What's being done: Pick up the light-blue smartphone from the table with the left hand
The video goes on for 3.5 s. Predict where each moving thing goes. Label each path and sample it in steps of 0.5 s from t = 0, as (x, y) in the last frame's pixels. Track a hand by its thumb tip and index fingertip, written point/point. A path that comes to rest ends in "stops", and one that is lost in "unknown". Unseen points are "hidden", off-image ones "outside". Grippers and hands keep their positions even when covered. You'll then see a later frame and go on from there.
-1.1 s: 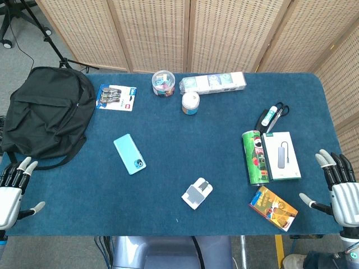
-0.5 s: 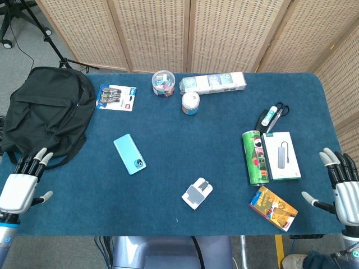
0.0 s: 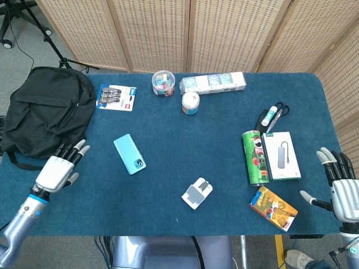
left robot hand: (77, 174)/(89, 147) (108, 166)/(124, 144) (118, 164)/(135, 143) (122, 163)/(138, 143) (122, 163)/(135, 148) (124, 158)/(135, 146) (132, 150)/(145, 134) (137, 145)/(154, 122)

